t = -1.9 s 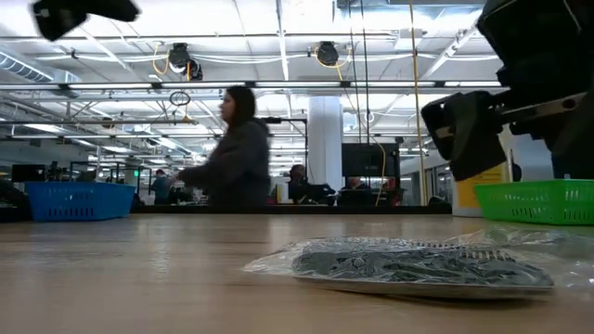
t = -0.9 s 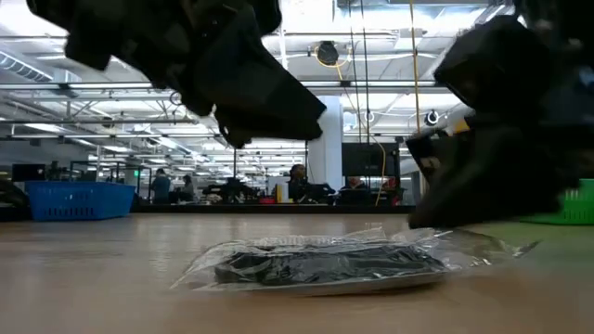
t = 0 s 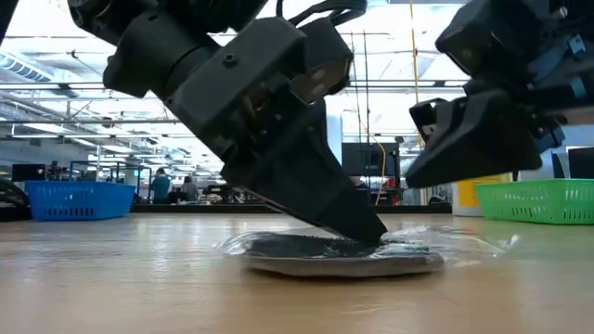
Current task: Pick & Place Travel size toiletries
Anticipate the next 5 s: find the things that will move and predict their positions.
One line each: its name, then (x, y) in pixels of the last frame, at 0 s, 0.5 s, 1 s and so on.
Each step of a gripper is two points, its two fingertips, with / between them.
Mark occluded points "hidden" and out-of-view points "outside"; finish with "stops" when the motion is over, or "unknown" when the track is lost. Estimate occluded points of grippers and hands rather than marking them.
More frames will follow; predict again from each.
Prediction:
black item in clear plastic wrapper: (351, 252) (342, 204) (350, 155) (357, 163) (374, 157) (394, 144) (414, 131) (408, 122) (410, 116) (386, 106) (162, 41)
robot's left gripper: (356, 250)/(361, 250) (356, 181)/(356, 181) (355, 111)/(356, 111) (361, 96)/(373, 93) (346, 89)/(370, 66) (393, 76)/(421, 47) (401, 81)/(426, 51) (397, 91)/(417, 73) (402, 82)/(418, 66) (388, 68)/(389, 66) (118, 9)/(119, 4)
robot's right gripper: (407, 184)/(407, 184) (450, 227)/(444, 227) (382, 152)/(378, 164) (376, 152)/(376, 153) (409, 139)/(407, 140) (435, 118)/(433, 119) (437, 118)/(434, 119) (422, 108)/(420, 110) (427, 102)/(423, 105) (440, 94)/(426, 103) (465, 109)/(444, 120)

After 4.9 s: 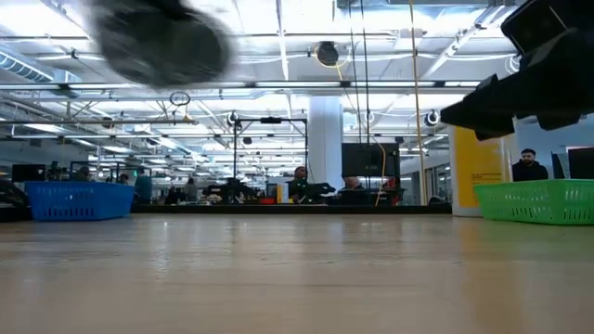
black item in clear plastic wrapper: (162, 41) hidden hidden (3, 156) (5, 152) hidden hidden hidden hidden hidden hidden
robot's left gripper: (196, 21)/(196, 19) outside outside outside outside outside outside outside outside (146, 72)/(146, 72) (225, 52)/(225, 52)
robot's right gripper: (463, 103)/(441, 115) (464, 106)/(443, 118) (464, 107)/(444, 118) (465, 106)/(445, 119) (488, 106)/(462, 120) (485, 106)/(460, 120) (484, 106)/(459, 119) (478, 107)/(455, 120) (479, 110)/(455, 122) (526, 69)/(520, 73) (530, 68)/(529, 69)

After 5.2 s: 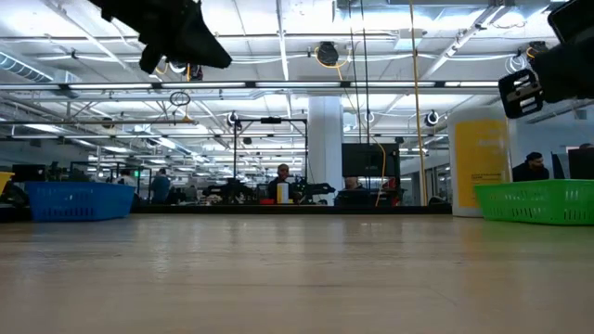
robot's left gripper: (233, 63)/(234, 62) (240, 74)/(241, 74) (217, 79)/(217, 79) (200, 49)/(199, 47) (171, 62)/(169, 59) (146, 83)/(144, 81) (148, 84)/(146, 82) stops
robot's right gripper: (535, 58)/(535, 58) (510, 74)/(510, 74) (499, 74)/(499, 74) (497, 62)/(497, 62) (497, 61)/(497, 61) (497, 61)/(497, 61) (497, 63)/(497, 63) (497, 63)/(497, 63) (491, 83)/(491, 83) (472, 99)/(472, 99) (469, 89)/(469, 89)

